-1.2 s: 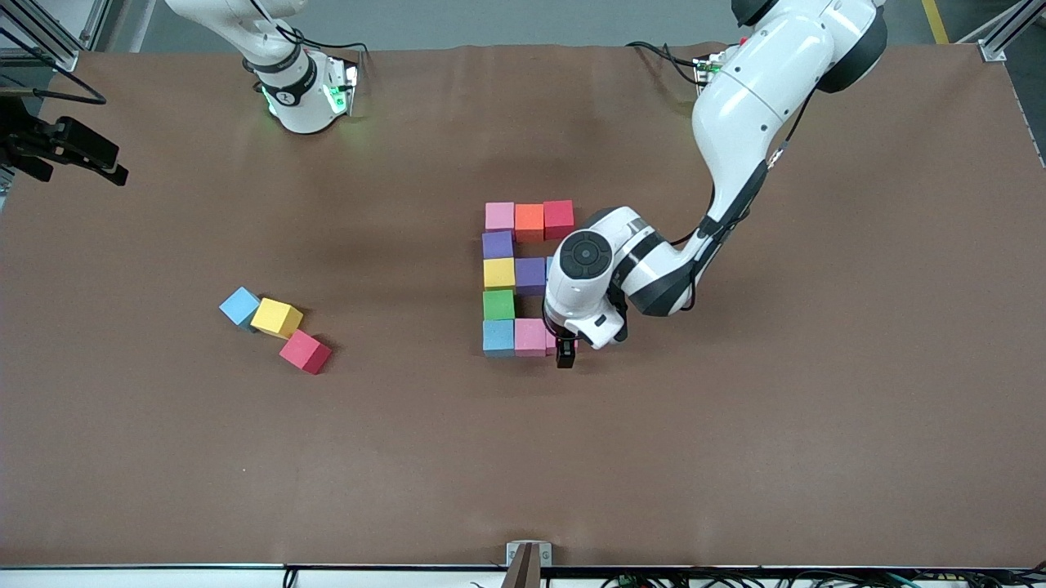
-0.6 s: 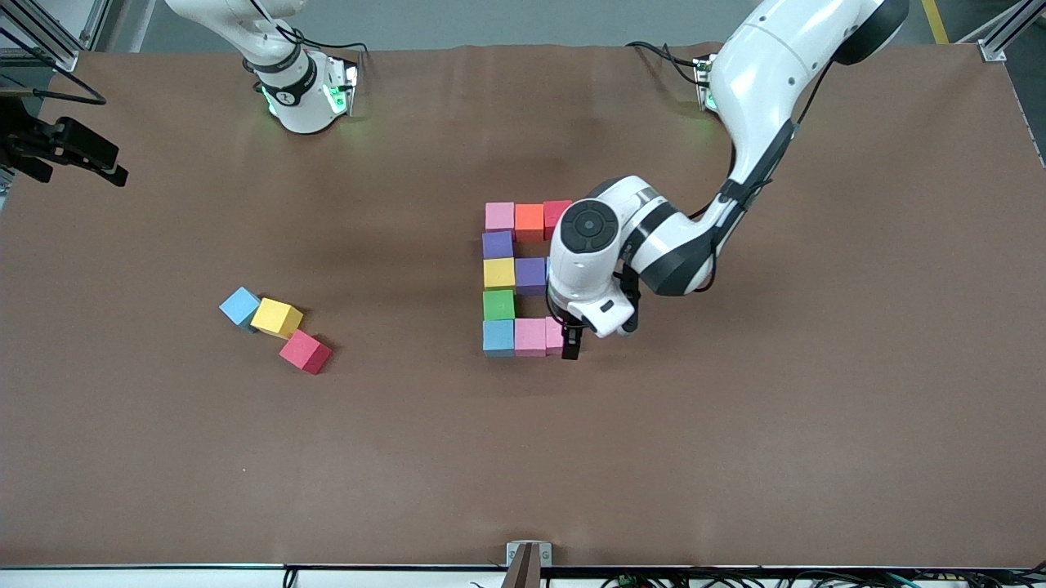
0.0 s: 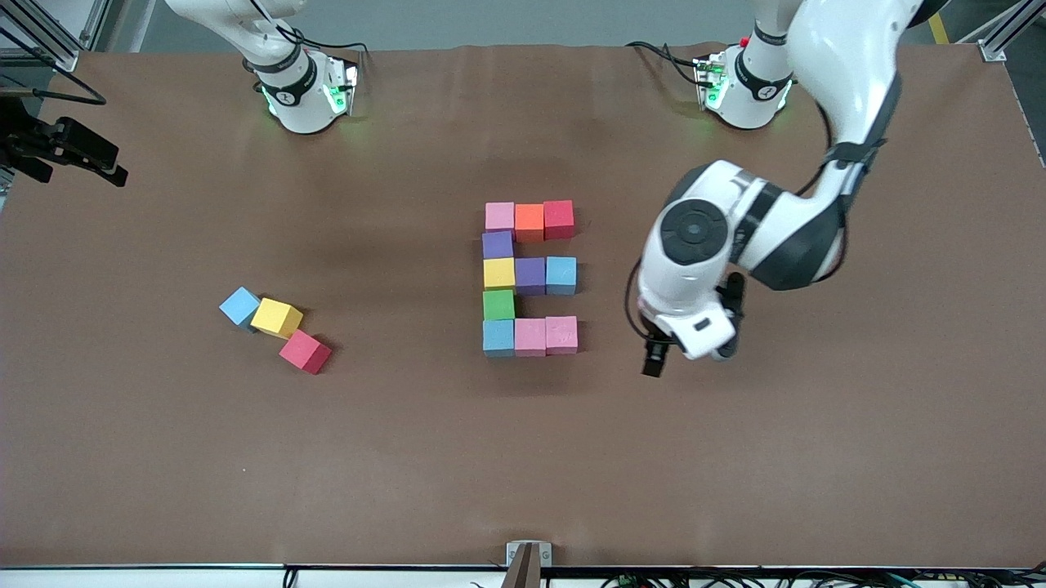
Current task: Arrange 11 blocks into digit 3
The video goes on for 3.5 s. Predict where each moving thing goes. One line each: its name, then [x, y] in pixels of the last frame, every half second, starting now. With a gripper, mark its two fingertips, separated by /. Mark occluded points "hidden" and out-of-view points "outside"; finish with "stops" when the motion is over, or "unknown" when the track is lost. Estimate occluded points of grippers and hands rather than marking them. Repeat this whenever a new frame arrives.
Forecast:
robot's left gripper: [653, 365]/[662, 316] [765, 355]/[794, 308] [864, 309]/[912, 271] [917, 266]/[978, 238] [980, 205]/outside [938, 181]/[1008, 174] [898, 180]/[966, 175] [866, 180]/[935, 178]

